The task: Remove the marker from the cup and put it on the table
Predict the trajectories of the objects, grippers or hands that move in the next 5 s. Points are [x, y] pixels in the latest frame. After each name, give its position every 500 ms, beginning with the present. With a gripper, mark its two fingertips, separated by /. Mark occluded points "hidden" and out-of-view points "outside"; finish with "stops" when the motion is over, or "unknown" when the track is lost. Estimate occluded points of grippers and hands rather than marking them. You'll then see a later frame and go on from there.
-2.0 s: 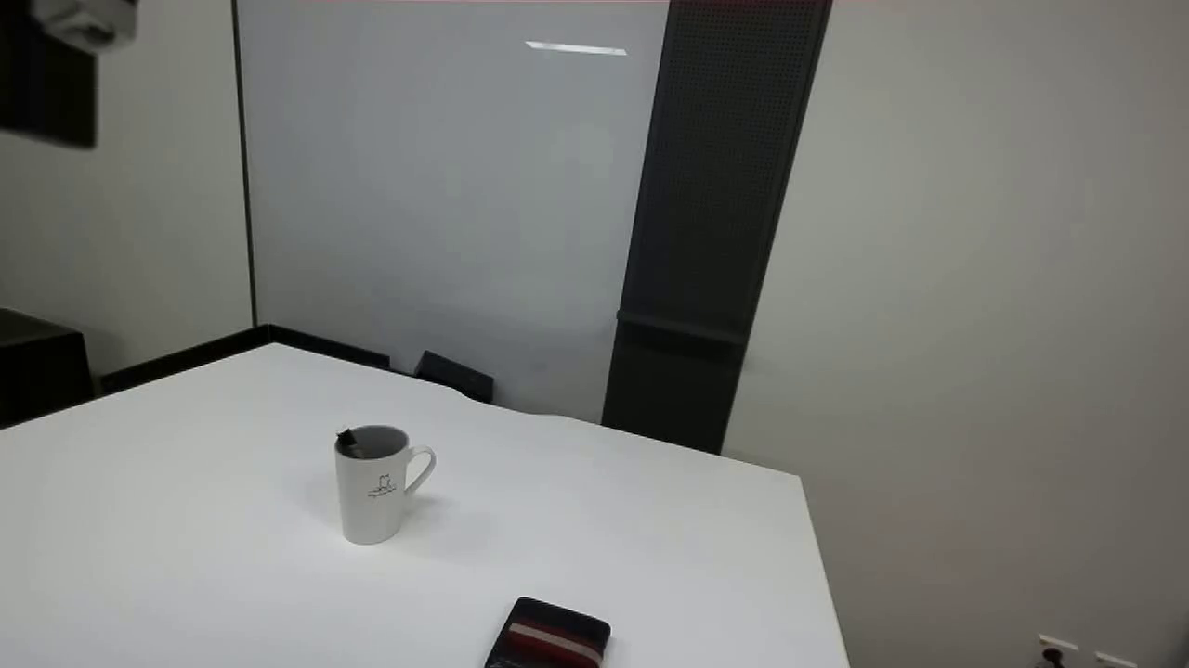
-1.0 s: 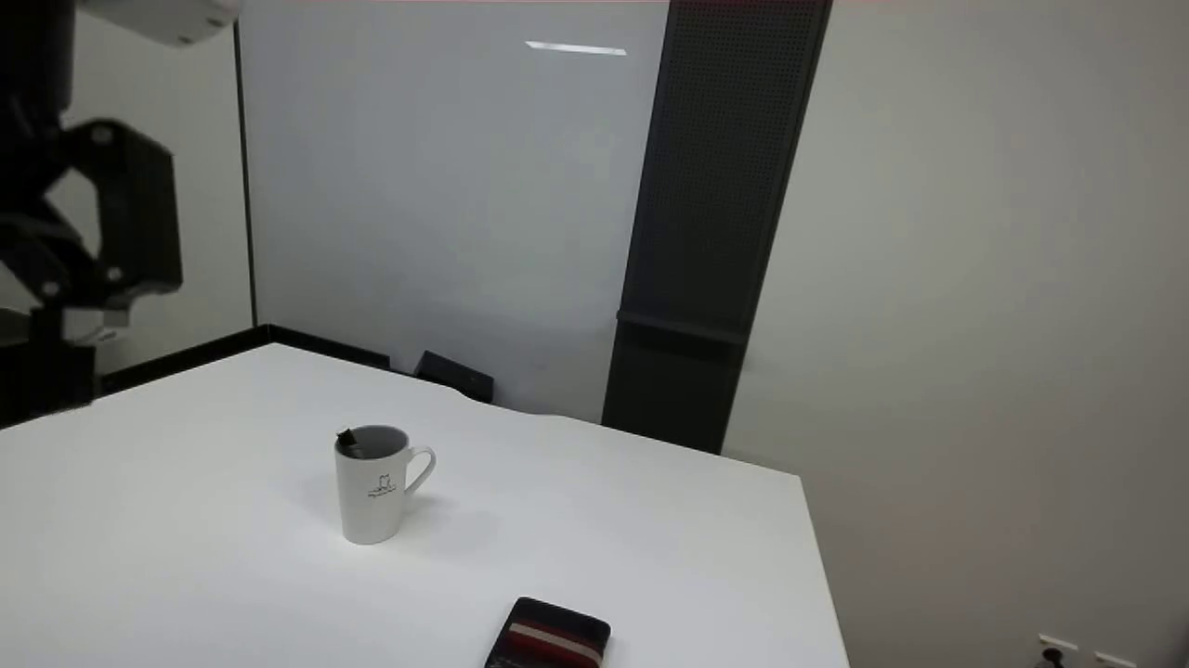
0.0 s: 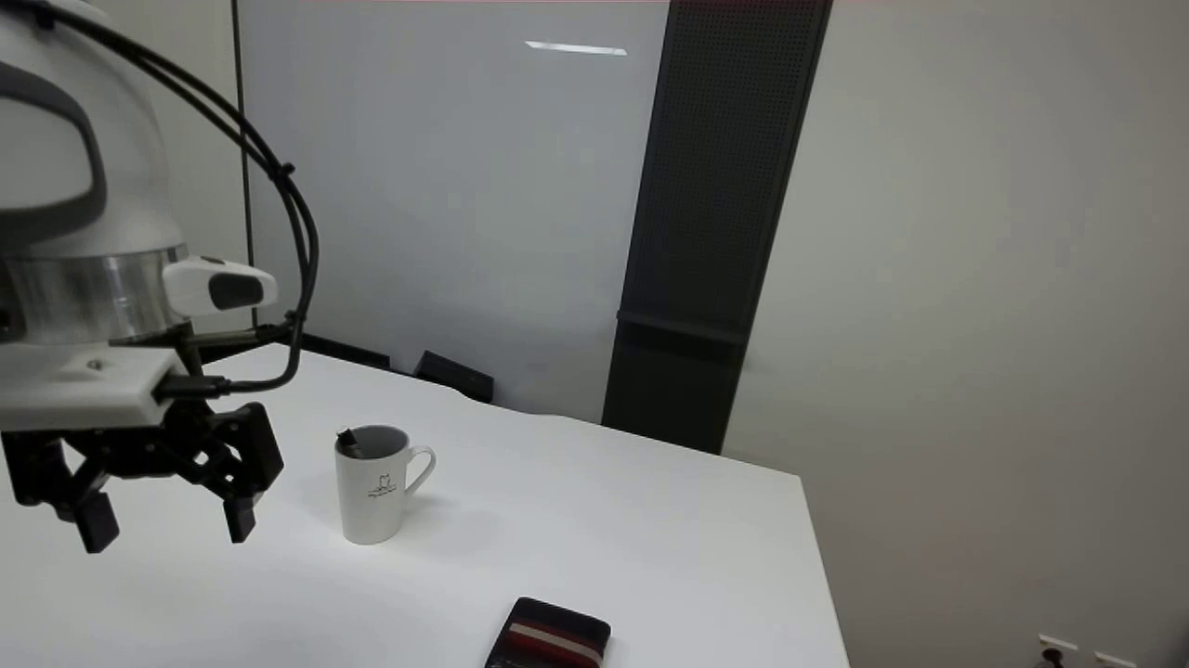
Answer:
gripper: [242, 531]/[114, 541] [273, 550]/[170, 559] [311, 532]/[222, 538] [295, 537]/[205, 540] [298, 536]/[207, 542] [313, 482]/[227, 500] [347, 427]/[270, 451] [373, 397]/[301, 420] [386, 391]/[318, 413] [387, 399]/[321, 421] [380, 410]/[315, 430]

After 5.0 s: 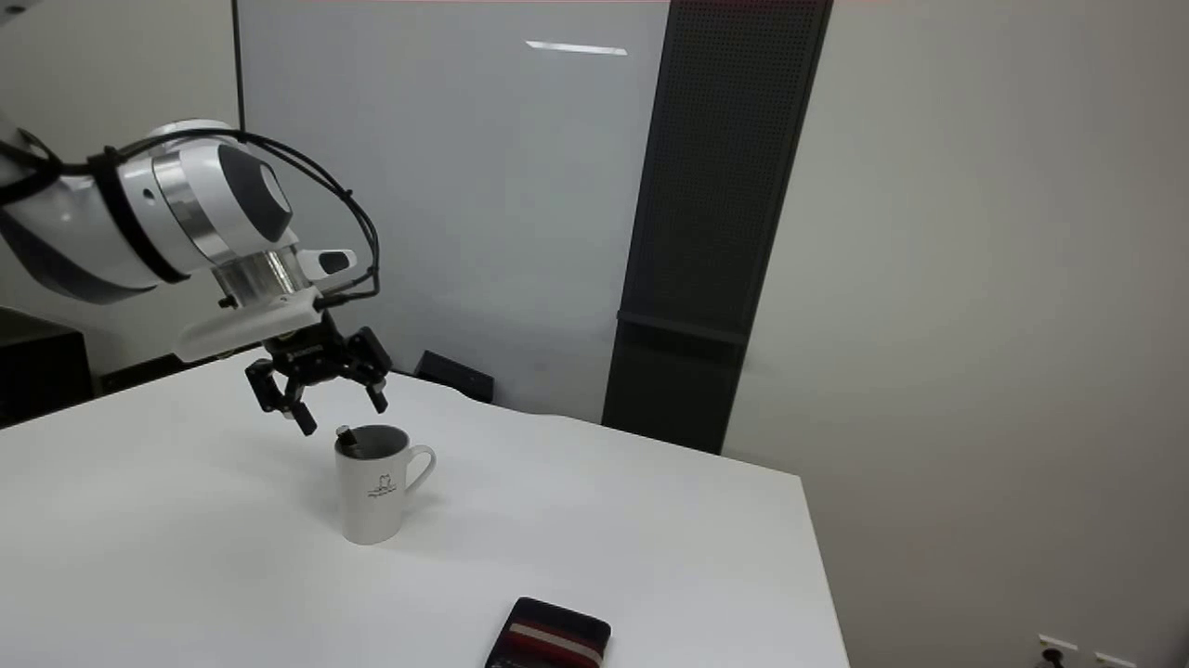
white marker with black cap: [366, 482] [366, 482] [366, 482] [366, 478] [365, 457] [367, 423] [377, 384] [405, 379] [441, 482] [435, 585] [415, 616]
gripper: [380, 410]/[315, 430] [372, 420]/[316, 436] [359, 432]/[333, 439] [358, 431]/[336, 437] [358, 418]/[336, 423] [361, 381]/[339, 387] [372, 331]/[351, 337] [398, 322]/[377, 329] [438, 415]/[414, 423] [443, 523]/[416, 528] [419, 567]/[391, 564]

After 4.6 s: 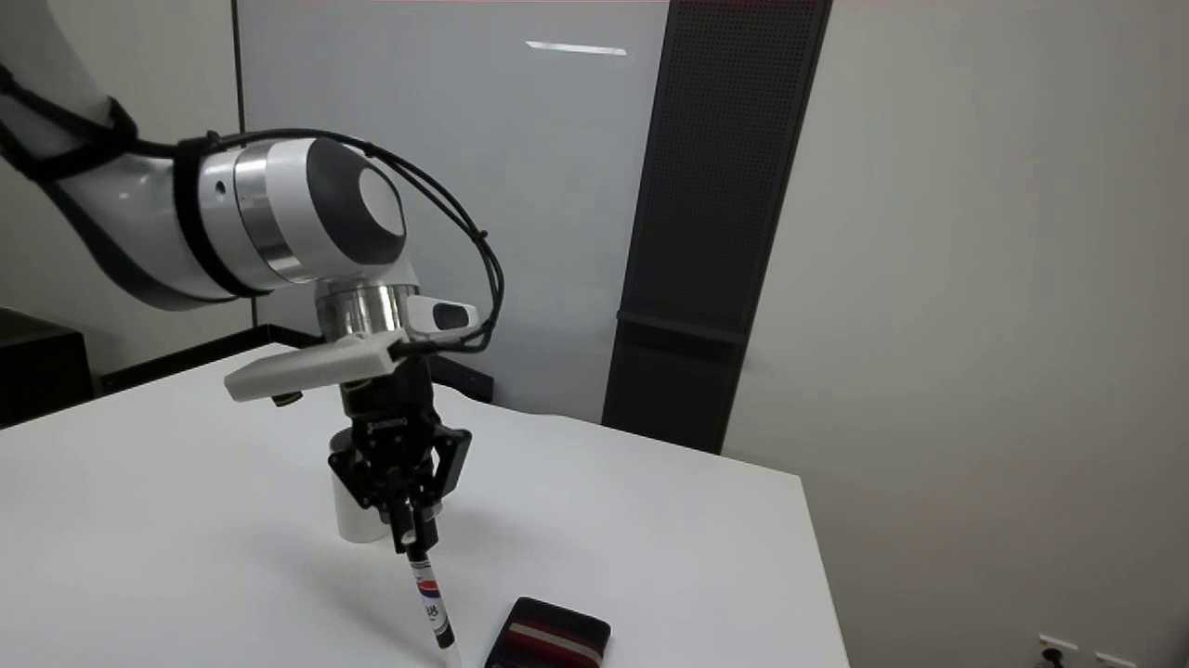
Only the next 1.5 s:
white marker with black cap: [433, 605] [410, 619] [409, 611] [412, 605]
gripper: [435, 541]/[407, 544] [418, 566]/[390, 562] [420, 557]/[393, 552] [428, 553]/[396, 546]

